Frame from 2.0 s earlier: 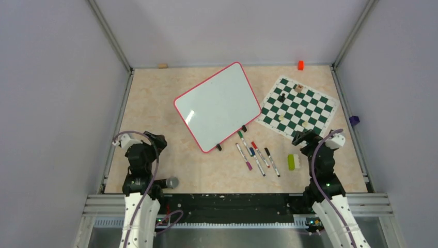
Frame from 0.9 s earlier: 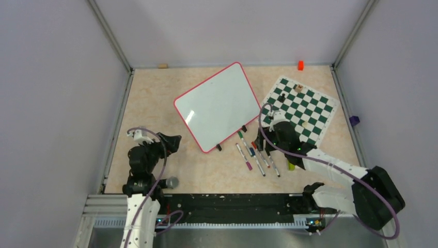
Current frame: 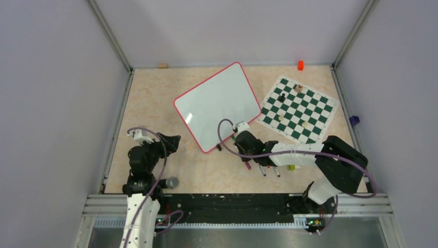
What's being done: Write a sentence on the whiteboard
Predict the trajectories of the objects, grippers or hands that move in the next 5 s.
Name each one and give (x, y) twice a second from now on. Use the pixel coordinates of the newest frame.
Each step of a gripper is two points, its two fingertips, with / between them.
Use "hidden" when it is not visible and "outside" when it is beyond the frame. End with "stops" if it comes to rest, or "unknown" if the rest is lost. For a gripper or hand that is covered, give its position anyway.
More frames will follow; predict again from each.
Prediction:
purple marker: (244, 156) (244, 147) hidden (244, 145) (244, 140) (247, 120) (241, 117) (240, 117) (239, 120) (238, 136) (237, 147)
purple marker cap: (248, 166) (251, 156) hidden (251, 154) (249, 151) (248, 134) (241, 132) (240, 133) (240, 133) hidden hidden
green-capped marker: (240, 146) (234, 143) stops
robot's left gripper: (168, 140)/(179, 136) (169, 132)/(180, 128) (173, 133)/(183, 130) (173, 135)/(183, 131) (179, 133)/(189, 131) (214, 136)/(223, 139) (232, 127)/(239, 130) (236, 127)/(242, 130) (243, 131)/(243, 131) (233, 138)/(233, 139) (232, 153)/(232, 154)
robot's right gripper: (241, 153)/(243, 152) (243, 141)/(243, 141) (242, 152)/(248, 148) (241, 145)/(246, 142) (244, 143)/(244, 143) (249, 116)/(249, 116) (242, 113)/(242, 113) (240, 114)/(240, 114) (238, 115)/(241, 115) (241, 115)/(254, 111) (236, 138)/(243, 134)

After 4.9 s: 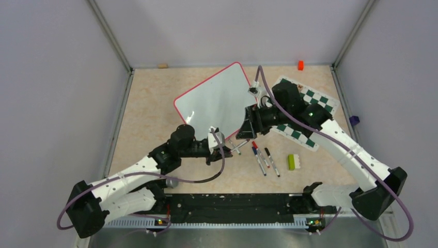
purple marker: (237, 147) (236, 146) (236, 146) (236, 149) (236, 150) (237, 150) (238, 150) (249, 146) hidden (306, 119) (305, 118)
robot's left gripper: (232, 153)/(233, 154) (232, 151)/(232, 152) (231, 151)/(231, 153) (230, 154)/(230, 155) (230, 155)/(230, 156) (230, 155)/(230, 157) (230, 155)/(230, 156) (228, 156)/(228, 157) (235, 151)/(236, 152) (250, 144)/(251, 145) (246, 144)/(251, 147)
robot's right gripper: (237, 136)/(244, 132) (230, 148)/(235, 145) (231, 151)/(237, 148) (234, 152)/(238, 149) (235, 154)/(237, 152) (235, 155)/(236, 154) (236, 153)/(237, 153) (252, 145)/(252, 145) (266, 125)/(266, 125) (297, 114)/(297, 114) (305, 116)/(305, 116)

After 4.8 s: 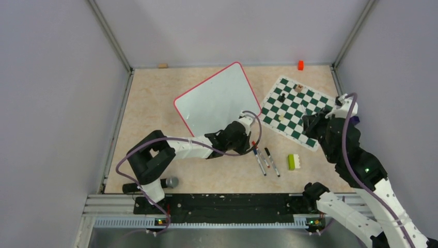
purple marker: (306, 118) (302, 119) hidden (281, 121) (280, 109) (277, 95) (268, 84) (264, 84) (261, 88) (257, 88) (252, 86)
robot's left gripper: (247, 145)/(249, 146) (240, 138)/(256, 146) (221, 134)/(240, 139) (185, 133)/(203, 131) (179, 135)/(193, 130) (188, 128)/(195, 127) (189, 127)/(195, 127) (194, 127)/(195, 127) (200, 123)/(200, 123) (195, 126)/(195, 126) (192, 127)/(193, 127)
robot's right gripper: (306, 116)/(306, 116) (301, 117)/(302, 117) (291, 126)/(291, 127) (277, 124)/(277, 124) (282, 104)/(283, 104) (276, 94)/(276, 94) (267, 82)/(267, 83) (254, 87)/(255, 87) (256, 91)/(257, 91) (253, 91)/(253, 91) (247, 88)/(247, 88)

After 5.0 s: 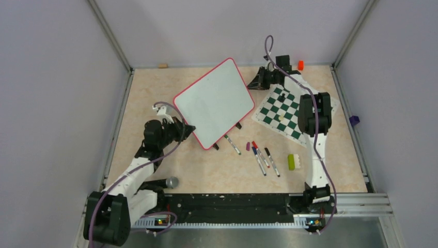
red-framed whiteboard: (214, 104) (221, 101) (228, 98) (234, 98) (232, 98) (222, 94) (215, 97) (211, 99) stops
purple marker: (252, 86) (260, 87) (269, 87) (276, 84) (271, 77) (256, 72) (245, 74) (246, 71) (251, 67) (250, 75) hidden
robot's left gripper: (192, 127)/(193, 127) (194, 123)/(194, 123) (201, 116)/(201, 116) (206, 114)/(207, 114) (205, 114)/(205, 114) (200, 113)/(200, 113) (194, 116)/(194, 116) (191, 123)/(192, 123) (183, 128)/(188, 126) stops
robot's right gripper: (247, 88)/(247, 88) (248, 90)/(249, 90) (261, 89)/(261, 89) (268, 88)/(269, 88) (264, 79)/(265, 79) (255, 74)/(255, 74) (233, 85)/(233, 85) (248, 70)/(248, 70) (252, 73)/(253, 73) (247, 77)/(247, 77) (240, 87)/(240, 87)

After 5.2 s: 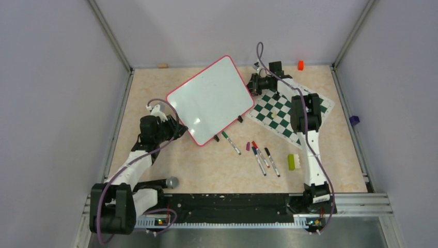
red-framed whiteboard: (210, 101) (216, 103) (221, 105) (224, 105) (228, 105) stops
purple marker: hidden hidden hidden (275, 82) (279, 79) (281, 77) (276, 75) (272, 73) (271, 73) stops
robot's left gripper: (183, 128)/(186, 127) (183, 123)/(186, 122) (186, 120)/(189, 120) (189, 122)/(192, 121) (195, 122)/(198, 123) (192, 122)/(203, 122) (192, 118)/(202, 121) (190, 114)/(201, 119) (189, 117)/(196, 119) (183, 115)/(194, 118) (187, 112)/(194, 116)
robot's right gripper: (240, 95)/(240, 95) (244, 100)/(244, 100) (254, 98)/(255, 98) (269, 84)/(270, 84) (277, 78)/(277, 78) (279, 80)/(280, 80) (277, 77)/(277, 77) (271, 73)/(271, 73) (272, 76)/(273, 76) (270, 78)/(271, 78) (270, 78)/(270, 78)

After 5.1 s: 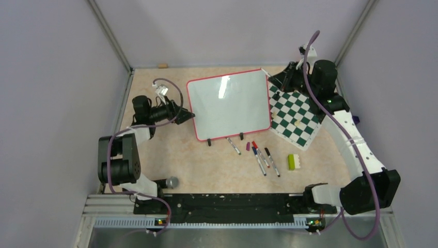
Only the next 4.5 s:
purple marker: (269, 75) (262, 75) (252, 77) (237, 82) (213, 89) hidden hidden hidden hidden hidden
robot's left gripper: (187, 110)/(194, 114) (191, 111)/(194, 113) (196, 114)/(197, 116) (197, 118)/(198, 118) stops
robot's right gripper: (270, 78)/(270, 78) (263, 79)/(263, 79) (255, 80)/(255, 80) (240, 84)/(241, 84) (213, 93)/(214, 93) (205, 97)/(206, 97) (207, 94)/(207, 94) (216, 104)/(217, 103) (206, 101)/(206, 101) (199, 95)/(199, 95)

